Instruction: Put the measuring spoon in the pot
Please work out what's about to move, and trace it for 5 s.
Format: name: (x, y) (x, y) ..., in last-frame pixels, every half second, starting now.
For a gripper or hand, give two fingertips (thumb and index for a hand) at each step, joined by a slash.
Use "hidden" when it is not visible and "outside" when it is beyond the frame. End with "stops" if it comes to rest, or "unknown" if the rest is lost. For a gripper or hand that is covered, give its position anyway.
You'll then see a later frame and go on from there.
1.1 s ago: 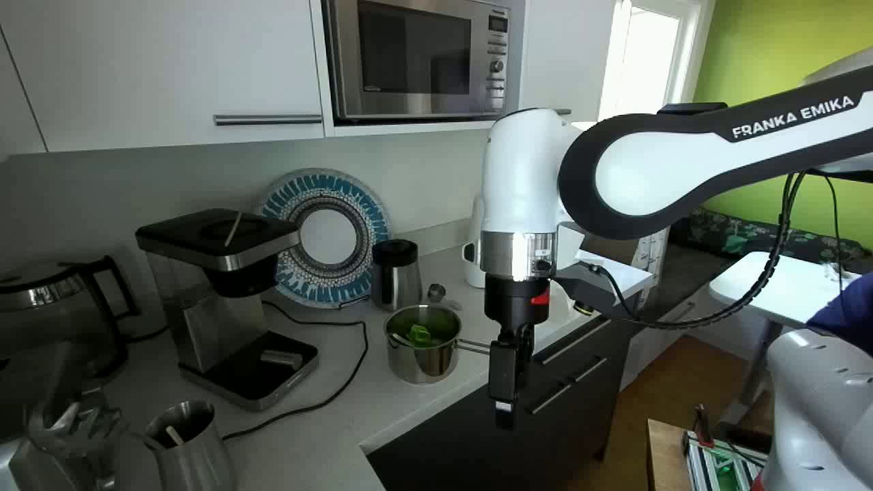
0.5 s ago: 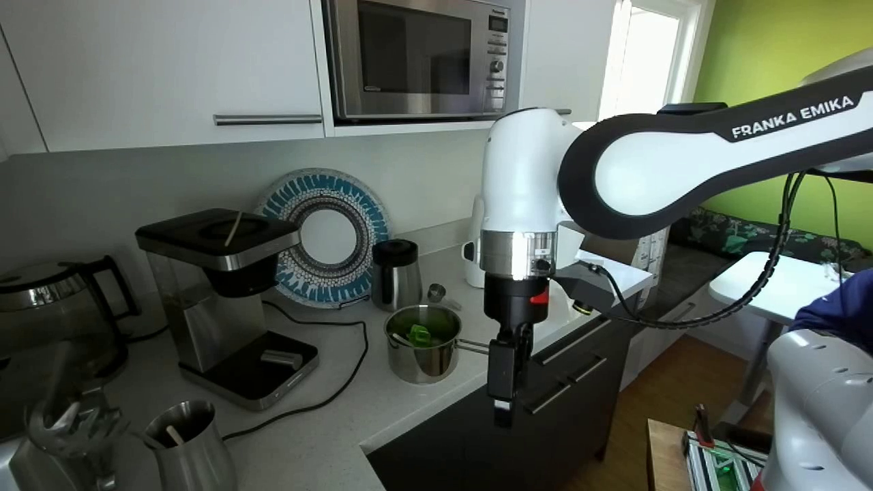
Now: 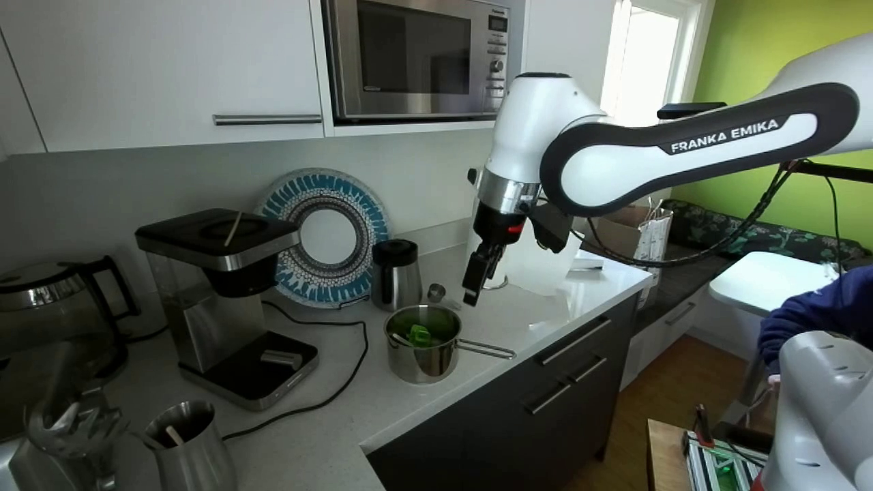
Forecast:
human hand: (771, 382)/(773, 394) (746, 393)/(738, 404) outside outside outside outside outside outside outside outside outside
gripper: (486, 280)/(471, 306) (503, 251)/(480, 264) (509, 259)/(485, 270) (501, 257)/(479, 263) (487, 279)/(464, 285) (481, 283)/(459, 291) (466, 288)/(449, 303) (461, 290)/(444, 304) (459, 295)/(446, 305) (446, 300)/(442, 303) (450, 286)/(446, 290)

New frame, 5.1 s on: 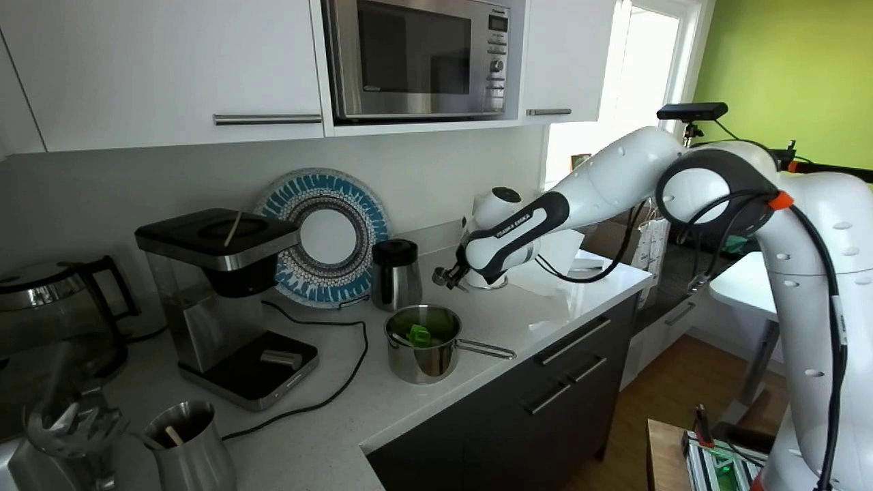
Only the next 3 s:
metal measuring spoon: (447, 280) (464, 280) (444, 286) (425, 310) (415, 328) (415, 337) (416, 344)
gripper: (453, 284)/(449, 287) (473, 283)/(470, 287) (451, 288)/(449, 292) (438, 309)/(436, 313) (431, 326)/(430, 330) (432, 338)/(430, 343) (432, 304)/(425, 320)

